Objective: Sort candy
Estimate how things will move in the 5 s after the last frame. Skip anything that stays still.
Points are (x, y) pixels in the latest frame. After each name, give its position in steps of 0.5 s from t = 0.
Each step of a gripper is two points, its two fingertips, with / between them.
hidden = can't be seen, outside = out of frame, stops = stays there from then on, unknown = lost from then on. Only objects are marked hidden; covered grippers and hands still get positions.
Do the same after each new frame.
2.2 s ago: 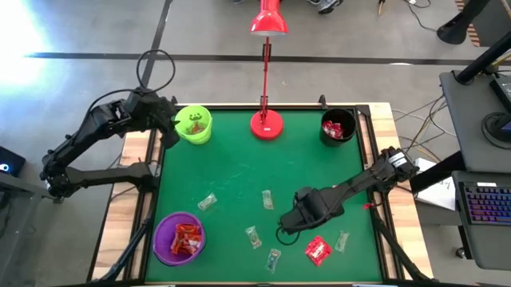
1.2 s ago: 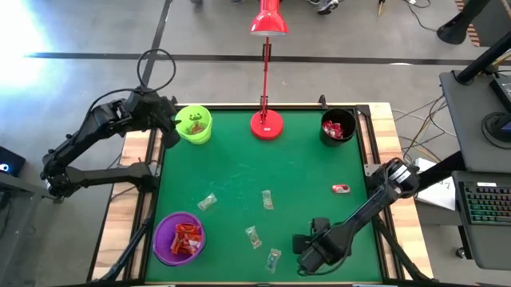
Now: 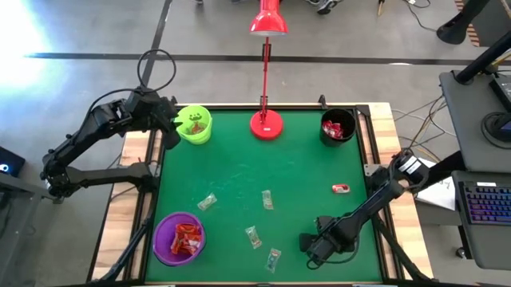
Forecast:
robot's left gripper: (179, 117)/(182, 123) (179, 117)/(182, 123) (179, 117)/(182, 123) (179, 117)/(182, 123) (179, 117)/(182, 123) (186, 115)/(189, 121) (194, 108)/(197, 114) (200, 95)/(204, 101) (203, 88)/(207, 94) (204, 88)/(208, 94) (204, 95)/(208, 101)
robot's right gripper: (318, 246)/(327, 246) (321, 248)/(322, 248) (314, 251)/(315, 251) (314, 250)/(315, 250) (311, 235)/(311, 235) (314, 197)/(315, 197) (331, 150)/(331, 150) (340, 127)/(340, 127) (339, 119)/(340, 119) (335, 121)/(341, 119) (331, 113)/(339, 110)

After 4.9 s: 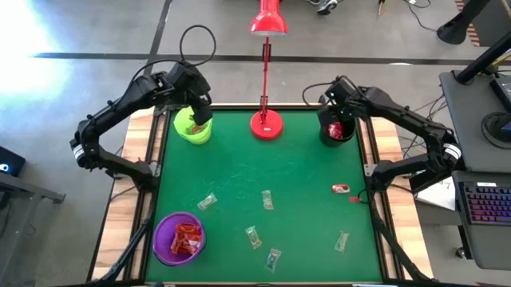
robot's left gripper: (204, 95)/(208, 101) (224, 117)/(225, 123) (220, 125)/(220, 132) (213, 150)/(213, 155) (228, 152)/(225, 158) (233, 183)/(229, 189) (244, 187)/(239, 197) (253, 209)/(247, 219) (259, 226)/(252, 235) (255, 235)/(248, 244) (253, 235)/(246, 243)
robot's right gripper: (332, 113)/(339, 111) (331, 113)/(337, 110) (322, 123)/(328, 120) (317, 120)/(323, 117) (314, 129)/(319, 126) (318, 135)/(323, 131) (324, 138)/(328, 133) (340, 140)/(344, 135) (342, 139)/(346, 134) stops

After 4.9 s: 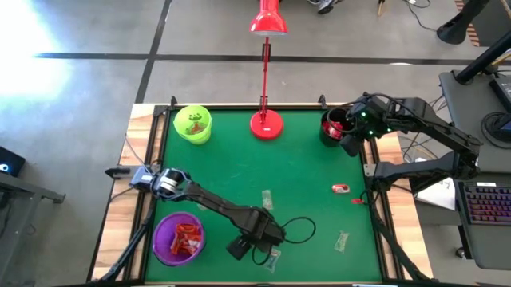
robot's left gripper: (255, 236)/(248, 244) (255, 234)/(249, 242) (254, 236)/(253, 237) (246, 231)/(246, 231) (249, 218)/(249, 218) (253, 189)/(253, 189) (240, 156)/(240, 156) (208, 132)/(208, 132) (189, 115)/(189, 115) (184, 109)/(185, 111) (188, 110)/(190, 115)
robot's right gripper: (344, 139)/(348, 135) (344, 139)/(348, 135) (344, 139)/(348, 134) (343, 139)/(348, 134) (344, 139)/(348, 134) (344, 141)/(348, 136) (344, 143)/(348, 138) (344, 142)/(348, 138) (343, 142)/(348, 138) (343, 142)/(348, 139) (343, 150)/(348, 148)

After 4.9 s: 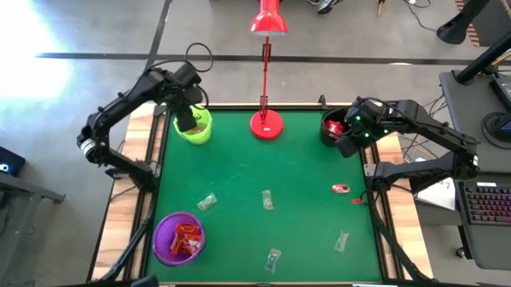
robot's left gripper: (186, 109)/(188, 114) (188, 108)/(189, 113) (190, 106)/(192, 111) (192, 104)/(194, 109) stops
robot's right gripper: (342, 149)/(347, 146) (344, 159)/(350, 157) (351, 180)/(357, 177) (354, 185)/(360, 182) (337, 183)/(343, 180) (332, 182)/(337, 179) (330, 181)/(336, 177) (332, 190)/(341, 186) (340, 209)/(351, 208) (338, 231)/(350, 231) (339, 238)/(350, 238)

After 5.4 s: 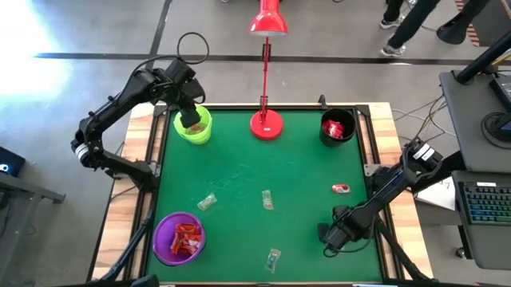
clear-wrapped candy: hidden hidden (325, 213) hidden hidden (292, 136) (288, 128) (285, 128) stops
robot's left gripper: (193, 103)/(195, 108) (193, 103)/(195, 108) (192, 104)/(194, 109) (203, 116)/(204, 121) (228, 117)/(228, 123) (249, 118)/(248, 123) (263, 122)/(261, 127) (275, 125)/(272, 129) (280, 126)/(277, 130) stops
robot's right gripper: (342, 238)/(345, 237) (345, 237)/(345, 237) (333, 219)/(333, 219) (320, 196)/(320, 196) (301, 160)/(301, 160) (292, 128)/(292, 128) (291, 120)/(291, 120) (286, 122)/(286, 122) stops

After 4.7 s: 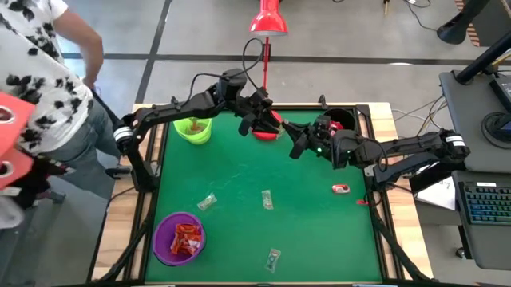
clear-wrapped candy: (281, 129) (281, 129) (280, 130) (280, 129) (275, 127) (252, 125) (230, 123) (209, 119) (199, 117) hidden hidden
robot's left gripper: (282, 128)/(279, 132) (282, 128)/(280, 131) (282, 129)/(281, 129) (281, 130)/(281, 130) (276, 127)/(276, 127) (259, 126)/(259, 126) (234, 126)/(234, 126) (205, 122)/(205, 122) (194, 122)/(194, 122) (196, 126)/(196, 126) (193, 119)/(195, 123)
robot's right gripper: (283, 122)/(283, 122) (283, 122)/(283, 122) (283, 122)/(283, 122) (281, 124)/(282, 123) (283, 124)/(286, 119) (288, 124)/(292, 118) (288, 124)/(292, 119) (288, 126)/(292, 120) (288, 126)/(292, 120) (288, 126)/(292, 121) (285, 142)/(287, 135)

